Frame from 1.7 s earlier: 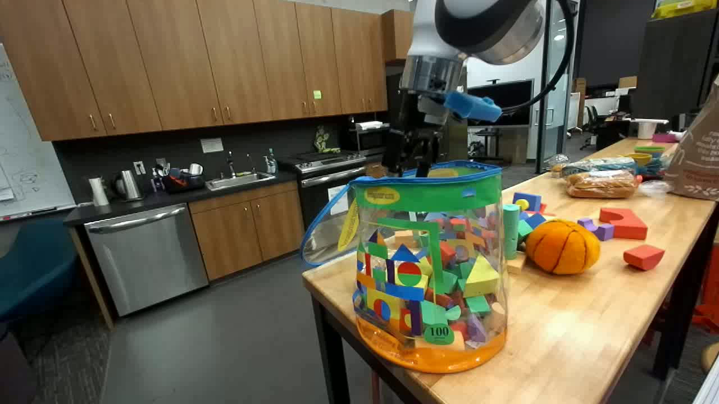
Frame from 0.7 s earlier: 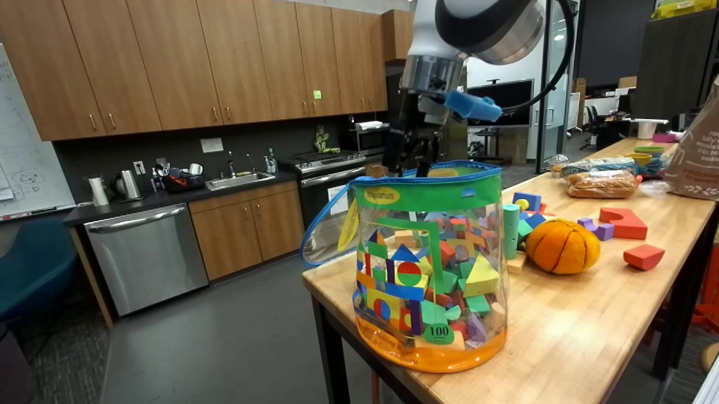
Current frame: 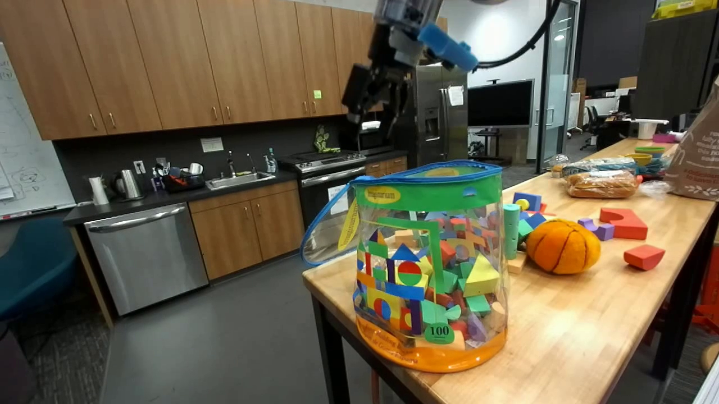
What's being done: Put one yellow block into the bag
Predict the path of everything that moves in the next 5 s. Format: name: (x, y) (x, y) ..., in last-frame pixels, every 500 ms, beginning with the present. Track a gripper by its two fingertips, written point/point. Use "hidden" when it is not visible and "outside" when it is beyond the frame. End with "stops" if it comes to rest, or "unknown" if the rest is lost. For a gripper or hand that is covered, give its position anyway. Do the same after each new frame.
gripper: (381, 138)/(352, 139) (375, 94)/(337, 83) (424, 107)/(388, 92) (470, 128)/(436, 116) (493, 178)/(457, 169) (505, 204)/(465, 196) (507, 203)/(466, 193) (509, 196)/(468, 186) (532, 197)/(490, 188) (548, 205)/(505, 197) (536, 209)/(494, 203)

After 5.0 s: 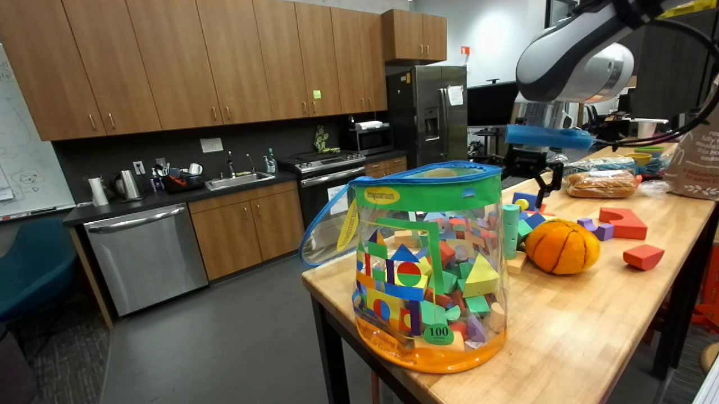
green cylinder block: (510, 231) (510, 231) (511, 230) (512, 229) (521, 196) (531, 154) (516, 115) (489, 76) (462, 56) (440, 84) (417, 112)
pale yellow block: (510, 261) (510, 261) (511, 260) (512, 257) (516, 225) (522, 184) (504, 147) (475, 111) (449, 92) (432, 117) (415, 142)
gripper: (536, 209)/(494, 203) (525, 211)/(485, 207) (518, 224)/(488, 222) (520, 225)/(503, 225) (528, 204)/(511, 205) (546, 155)/(527, 155) (542, 101)/(523, 101) (516, 56)/(497, 56) (469, 42)/(451, 45) (425, 65)/(409, 74) (410, 113)/(396, 122)

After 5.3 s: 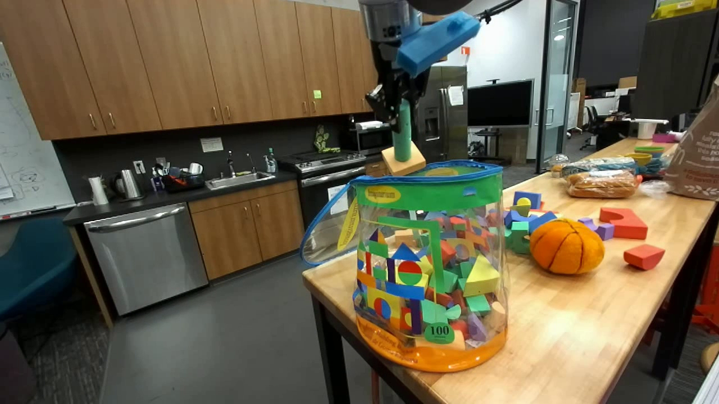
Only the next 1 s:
green cylinder block: (402, 131) (402, 136) (400, 206)
pale yellow block: (403, 159) (403, 166) (406, 213)
gripper: (410, 122)/(397, 131) (412, 126)/(398, 134) (410, 140)/(395, 150)

